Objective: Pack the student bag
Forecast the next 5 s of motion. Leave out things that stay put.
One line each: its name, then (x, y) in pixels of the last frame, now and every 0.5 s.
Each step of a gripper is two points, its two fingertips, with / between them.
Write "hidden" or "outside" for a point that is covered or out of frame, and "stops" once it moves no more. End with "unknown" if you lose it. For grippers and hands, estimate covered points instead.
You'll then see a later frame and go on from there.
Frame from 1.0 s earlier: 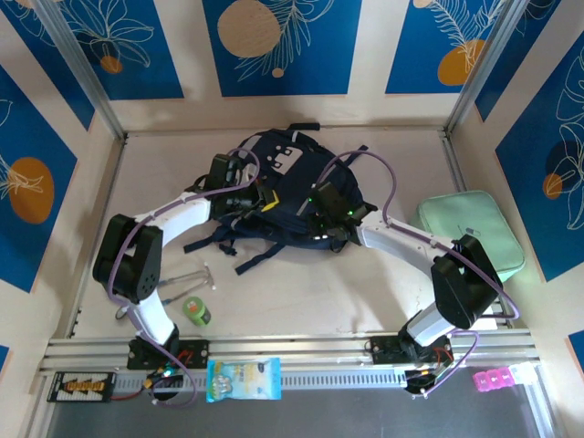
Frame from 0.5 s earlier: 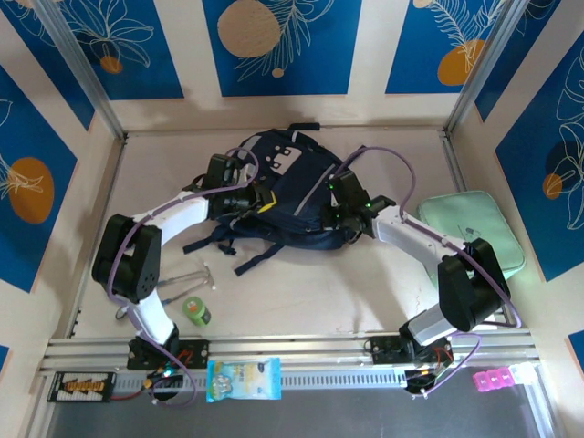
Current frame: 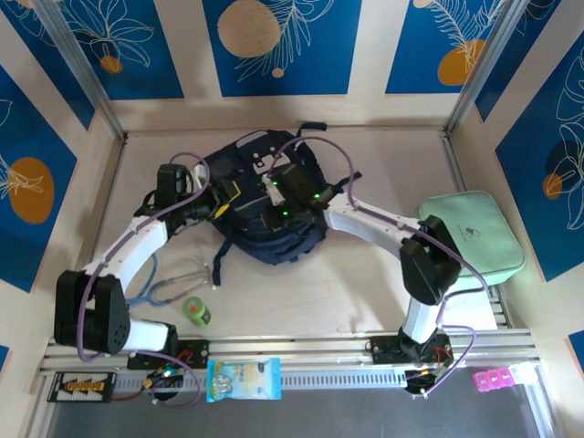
navy blue backpack: (266, 195) (263, 195) (260, 194) (261, 195) (276, 204) (282, 206) (279, 204) (277, 201) (276, 200) (276, 195) (277, 191)
robot's left gripper: (227, 204)/(238, 192) (212, 222)/(221, 212) (225, 210)/(225, 210) (227, 209)/(227, 209) (229, 206)/(237, 200) (201, 207)/(218, 196) (223, 211)/(230, 203) (229, 210)/(232, 206) (230, 209)/(230, 208) (234, 209)/(234, 209) (248, 205)/(249, 205)
robot's right gripper: (268, 218)/(268, 218) (243, 225)/(244, 225) (252, 224)/(253, 224) (299, 213)/(299, 213) (299, 244)/(299, 244) (265, 235)/(265, 235) (262, 237)/(262, 237) (262, 238)/(262, 238) (279, 239)/(279, 239) (302, 222)/(302, 222) (313, 207)/(315, 208)

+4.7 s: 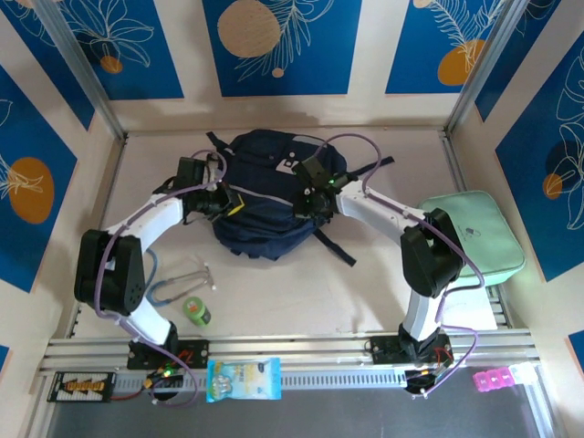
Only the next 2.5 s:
robot's left gripper: (241, 206)/(241, 206) (234, 209)/(250, 200) (168, 202)/(200, 192) (147, 227)/(180, 219) (165, 216)/(197, 215) (165, 212)/(196, 210)
robot's right gripper: (307, 211)/(307, 211) (324, 192)/(343, 195) (368, 187)/(402, 194) (370, 217)/(402, 215) (366, 207)/(397, 204) (366, 205)/(395, 202)

